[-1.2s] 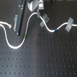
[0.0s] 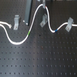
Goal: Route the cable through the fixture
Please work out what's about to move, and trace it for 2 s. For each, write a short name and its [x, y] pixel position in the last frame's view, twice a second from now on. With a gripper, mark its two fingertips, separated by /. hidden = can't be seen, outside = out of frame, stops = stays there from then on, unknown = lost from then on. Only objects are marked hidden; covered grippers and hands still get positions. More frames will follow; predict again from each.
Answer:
robot gripper: [44, 8]/[44, 6] [45, 9]/[45, 6] [43, 9]/[43, 6] [43, 9]/[42, 7] [42, 10]/[42, 7]

